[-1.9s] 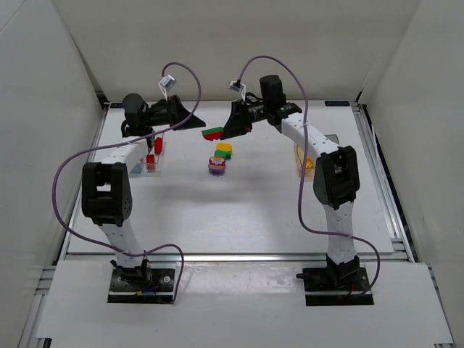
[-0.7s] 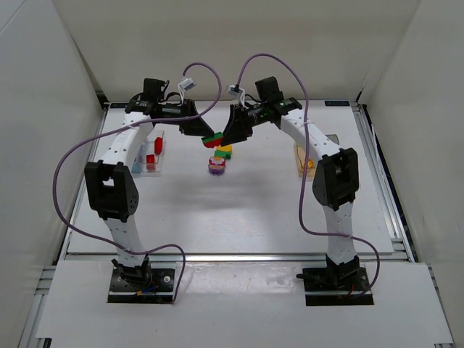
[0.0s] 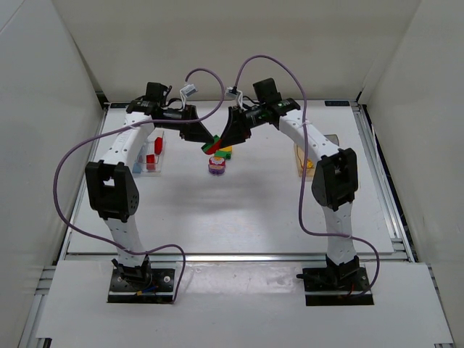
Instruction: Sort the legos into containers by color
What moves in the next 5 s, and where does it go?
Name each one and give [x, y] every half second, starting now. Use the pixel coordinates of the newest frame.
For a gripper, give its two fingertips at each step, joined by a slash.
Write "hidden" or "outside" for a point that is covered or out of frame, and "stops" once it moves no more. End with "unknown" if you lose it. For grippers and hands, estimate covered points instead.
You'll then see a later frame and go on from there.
red rounded lego brick: [213, 147] [211, 149] [216, 149] [228, 149] [234, 146] [234, 144] [232, 137] [208, 133] [182, 139] [183, 143] [185, 148]
flat green lego brick: [210, 144] [207, 146] [197, 141] [172, 127] [137, 135] [128, 147] stops
robot's left gripper: [215, 139]/[215, 141] [216, 141]/[217, 142] [213, 137]/[213, 138] [178, 118]/[181, 118] [135, 129]/[143, 128] [121, 145]/[130, 143] [124, 149]/[137, 147] [147, 129]/[157, 125] [163, 133]/[165, 128] [170, 131]/[173, 134] [186, 135]/[188, 143]
robot's right gripper: [218, 146]/[217, 144] [216, 148]/[215, 146] [222, 152]/[221, 150] [234, 150]/[234, 148] [239, 146]/[240, 143] [240, 145]/[241, 142] [238, 138]/[239, 135] [212, 134]/[214, 130] [183, 140]/[185, 136] [189, 144]/[189, 141] [190, 147]/[189, 145]

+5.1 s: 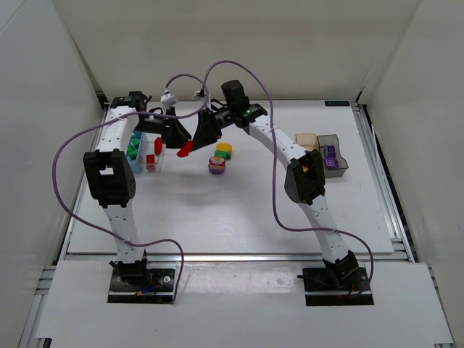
red rounded lego brick: [186, 149] [197, 149] [214, 153] [220, 160] [220, 154] [219, 150] [201, 144] [176, 137] [161, 135] [157, 139] [153, 143]
robot's left gripper: [191, 138]/[192, 146] [186, 134]/[188, 141] [216, 147]/[215, 153] [219, 145]/[217, 153] [217, 156]/[217, 161] [219, 157]/[220, 160] [220, 155]/[221, 157] [193, 152]/[195, 153] [150, 138]/[158, 137] [145, 149]/[154, 148] [141, 142]/[161, 139]
robot's right gripper: [191, 148]/[190, 147] [204, 148]/[203, 146] [220, 153]/[219, 150] [225, 160]/[225, 157] [223, 154]/[223, 151] [222, 150]/[221, 147] [222, 149]/[221, 146] [240, 154]/[243, 143] [270, 158]/[284, 143] [279, 154]/[294, 140] [279, 154]/[294, 139]

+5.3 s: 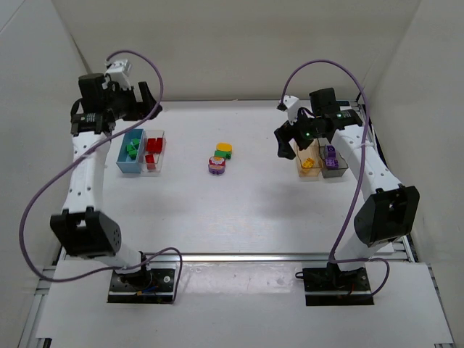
robot's left gripper: [139, 107]/[161, 107] [154, 129]/[174, 131] [157, 131]/[176, 133] [160, 137]/[178, 138] [159, 137]/[177, 137] [157, 138]/[176, 138] [157, 139]/[175, 139] [178, 146]/[196, 145] [201, 156]/[222, 156] [209, 151]/[230, 150] [209, 163]/[230, 162]
robot's right gripper: [278, 155]/[293, 139] [248, 156]/[255, 141] [234, 160]/[239, 147] [231, 151]/[235, 134] [226, 162]/[227, 145] [222, 158]/[224, 140] [220, 156]/[220, 138] [227, 151]/[232, 134] [263, 117]/[277, 101] [273, 130]/[287, 118] [274, 129]/[287, 117]

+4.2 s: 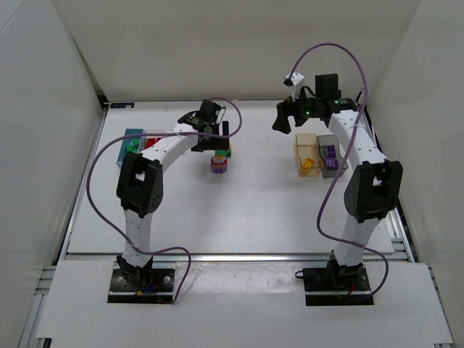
yellow rounded lego brick: [225, 147] hidden hidden hidden [228, 153] [235, 150] [238, 147] [243, 147] [274, 138] [300, 141] [305, 148]
green lego brick: [223, 153] hidden hidden hidden [223, 160] [230, 156] [233, 153] [236, 152] [236, 151] stops
red flower-print lego brick: [219, 161] [219, 161] [218, 161] [212, 166] [209, 168] hidden hidden hidden [226, 154] stops
purple lego brick with orange print: [219, 168] [219, 168] [218, 169] [211, 174] [207, 176] hidden hidden hidden hidden hidden hidden
robot's left gripper: [204, 151]/[225, 150] [209, 156]/[230, 155] [213, 163]/[228, 163] [208, 171]/[223, 175] [205, 159]/[218, 169] [214, 155]/[225, 168] [216, 150]/[227, 164] [220, 149]/[230, 164] [220, 148]/[231, 162] stops
robot's right gripper: [272, 127]/[286, 114] [273, 130]/[287, 118] [274, 127]/[288, 115] [269, 133]/[281, 124] [255, 130]/[263, 128] [236, 140]/[241, 138] [238, 144]/[242, 142] [235, 148]/[236, 148] [262, 133]/[264, 133] [295, 144]/[302, 143] [298, 151]/[315, 149]

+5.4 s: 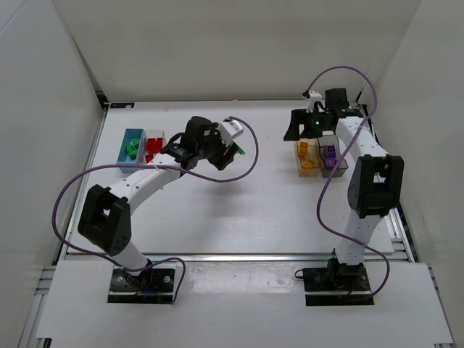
green lego brick: [239, 149] [242, 147] [246, 147] [246, 146] [245, 144] [231, 142] [229, 149] [230, 148] [232, 145] stops
robot's left gripper: [222, 146]/[233, 159] [227, 145]/[237, 159] [230, 144]/[241, 159] [229, 144]/[240, 159] [230, 142]/[241, 157] [212, 147]/[225, 156] [213, 156]/[226, 164] [220, 152]/[232, 159] [224, 153]/[233, 157] stops
robot's right gripper: [283, 139]/[298, 137] [252, 136]/[255, 137] [241, 141]/[242, 143] [242, 142]/[242, 142] [251, 141]/[251, 141] [255, 141]/[263, 139] [253, 146]/[259, 140] [239, 167]/[244, 151] [250, 146]/[261, 129] [240, 143]/[248, 126] [234, 145]/[239, 133]

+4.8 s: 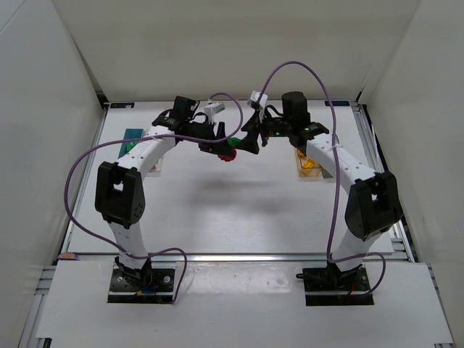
green lego brick: [233, 143] [235, 144] [238, 146] [245, 141] [249, 142] [248, 145] [246, 145] [246, 145] [244, 142] [241, 141] [238, 141]
red flower-print lego brick: [228, 154] [229, 156] [229, 157] [222, 156] [181, 151] [153, 149] [152, 151] [153, 151] [153, 152] hidden hidden
robot's left gripper: [226, 153]/[235, 156] [228, 155]/[237, 157] [228, 157]/[237, 159] [227, 157]/[236, 159] [170, 144]/[186, 144] [145, 150]/[162, 148] [146, 151]/[162, 149] [147, 140]/[166, 139] [198, 136]/[205, 146] [225, 142]/[229, 160] [230, 136]/[236, 155]
robot's right gripper: [235, 146]/[241, 130] [234, 143]/[236, 138] [236, 142]/[237, 140] [245, 135]/[246, 133] [250, 140]/[252, 138] [248, 137]/[249, 135] [247, 138]/[248, 137] [247, 139]/[249, 138] [250, 134]/[251, 135] [242, 134]/[243, 135] [238, 135]/[239, 136]

